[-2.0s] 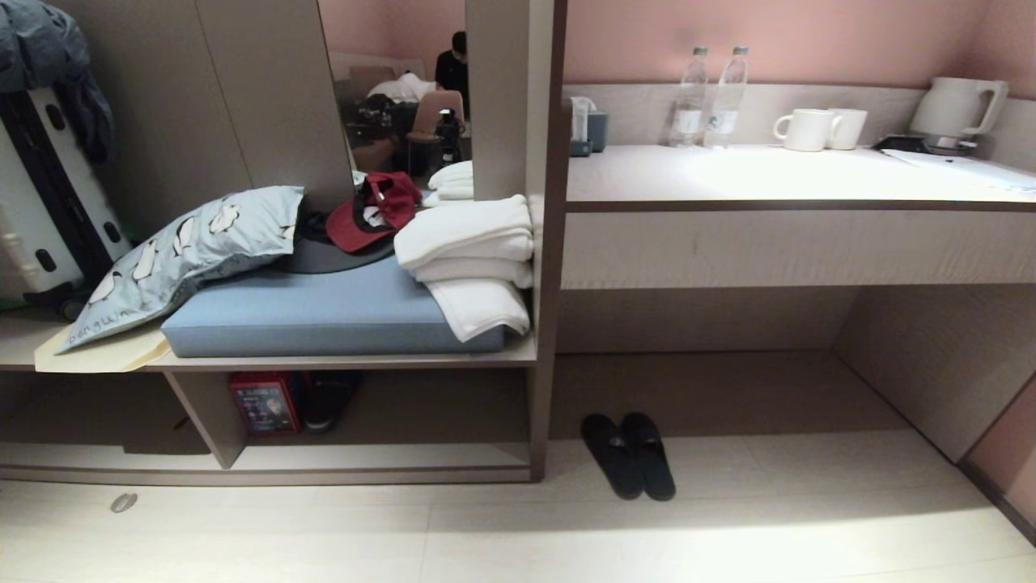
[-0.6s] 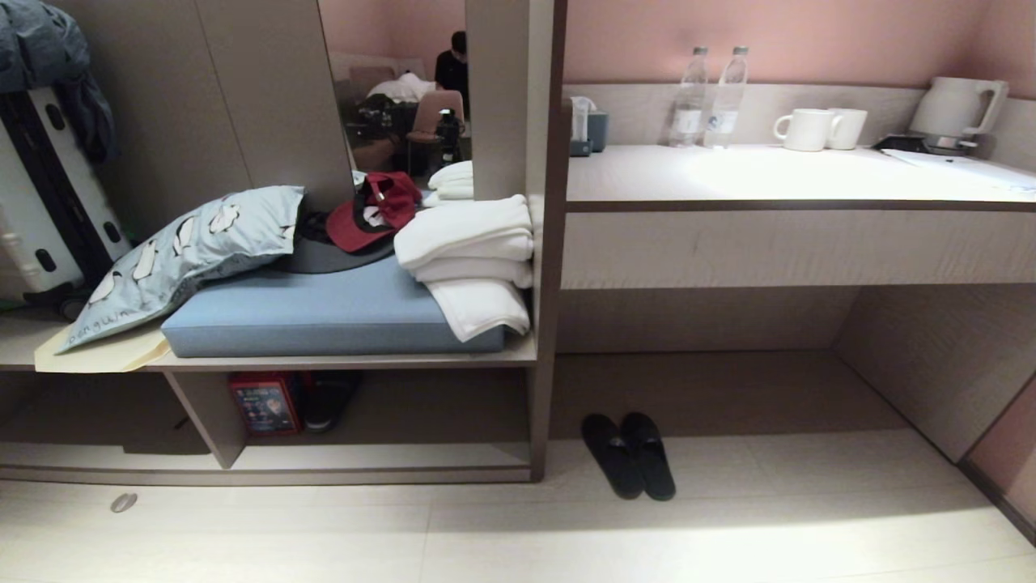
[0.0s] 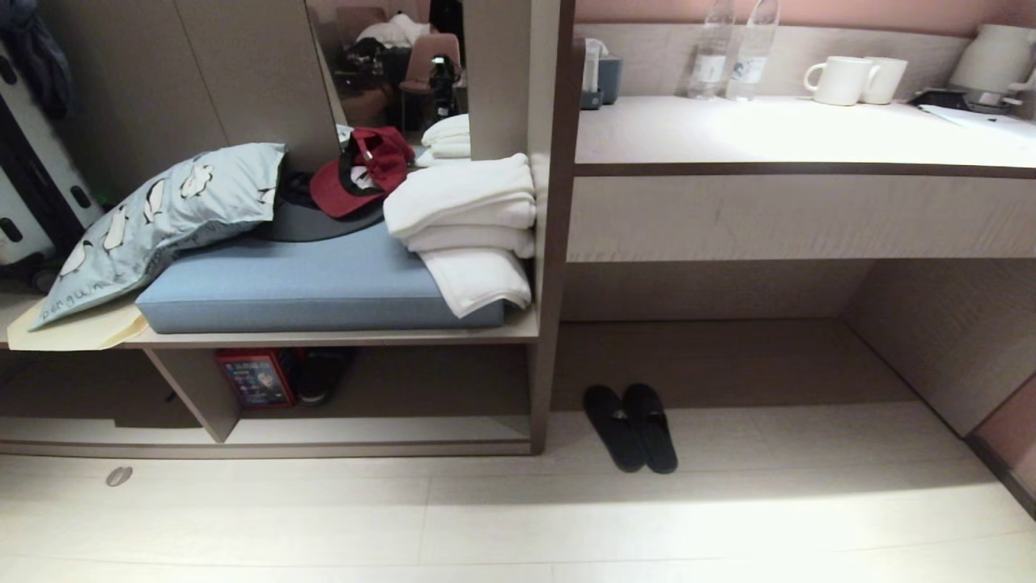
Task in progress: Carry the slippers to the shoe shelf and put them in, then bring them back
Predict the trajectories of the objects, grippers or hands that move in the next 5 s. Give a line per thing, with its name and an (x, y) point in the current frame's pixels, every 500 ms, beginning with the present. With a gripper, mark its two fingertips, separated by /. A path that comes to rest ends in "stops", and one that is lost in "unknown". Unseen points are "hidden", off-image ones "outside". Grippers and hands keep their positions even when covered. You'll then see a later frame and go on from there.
black slipper: (614, 429) (615, 402) (619, 375) (625, 348) (631, 322) (641, 294) (651, 265) (662, 236) (684, 198) (706, 160) (730, 118)
black slipper: (649, 429) (653, 402) (658, 375) (666, 348) (673, 322) (688, 294) (702, 265) (718, 236) (749, 199) (781, 162) (816, 120)

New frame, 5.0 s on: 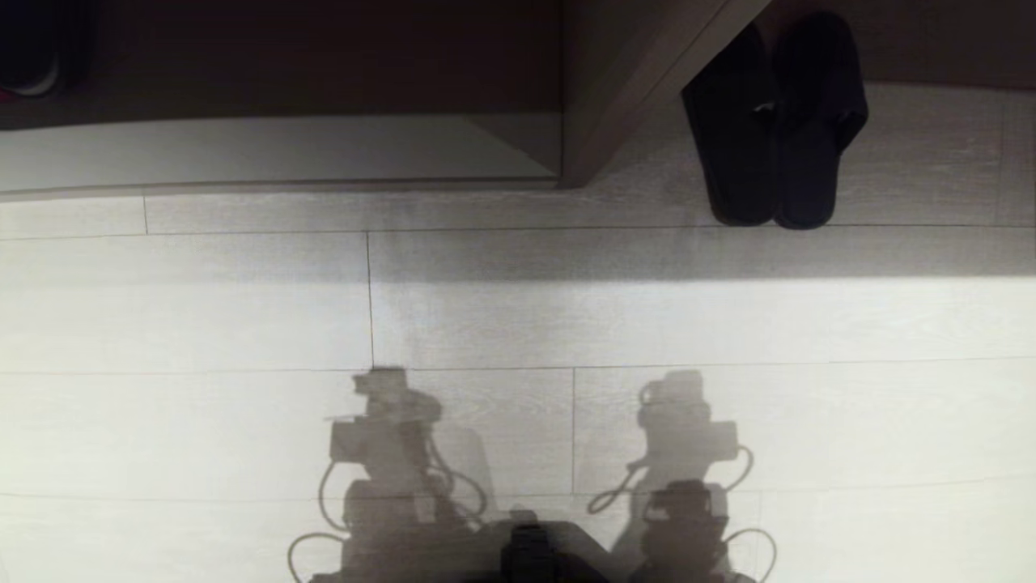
black slipper: (730, 118) (768, 84) stops
black slipper: (816, 120) (865, 86) stops
robot's right gripper: outside outside outside outside outside outside outside (959, 351)/(962, 351) (899, 319)/(902, 319) (907, 235)/(910, 235) (885, 198)/(943, 199)

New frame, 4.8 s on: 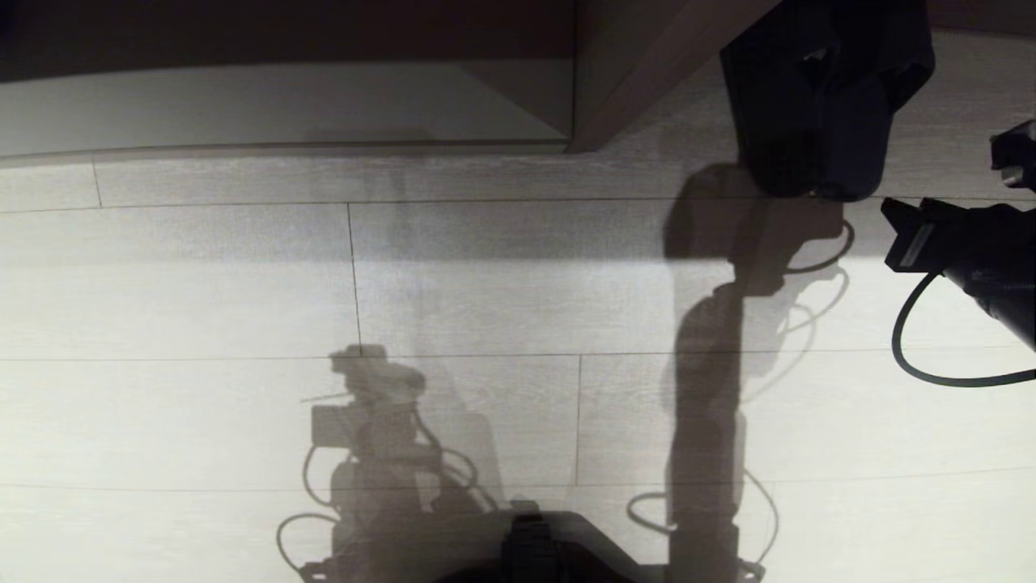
robot's right gripper: (893, 211)/(929, 211) (874, 183)/(953, 184) (847, 153)/(934, 163) (827, 120)/(916, 135) (809, 109)/(896, 124) (805, 93)/(891, 109) (805, 78)/(892, 94) (801, 74)/(885, 90) (797, 61)/(880, 77) (794, 51)/(876, 68) (797, 45)/(879, 62)

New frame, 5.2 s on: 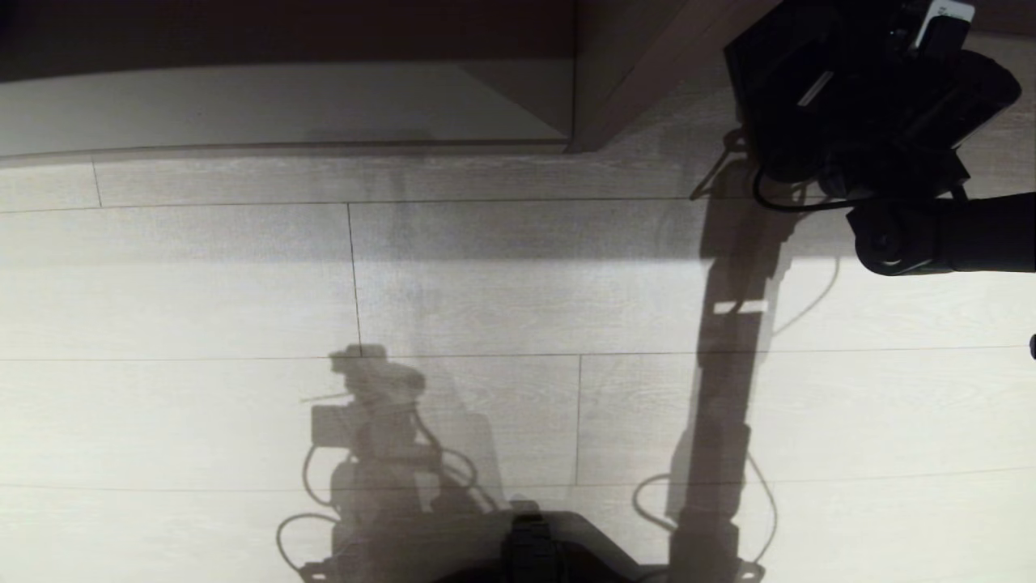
black slipper: (775, 68) (786, 63) (799, 58) (834, 45) (911, 39) (962, 40) hidden hidden hidden (1028, 471) (986, 521)
black slipper: (863, 81) (861, 79) (872, 74) (909, 66) (988, 74) (1034, 84) hidden hidden hidden hidden hidden
robot's right gripper: (799, 44)/(878, 61) (837, 50)/(844, 51) (844, 47)/(847, 48) (869, 37)/(872, 38) (944, 5)/(948, 5) outside outside outside outside outside outside

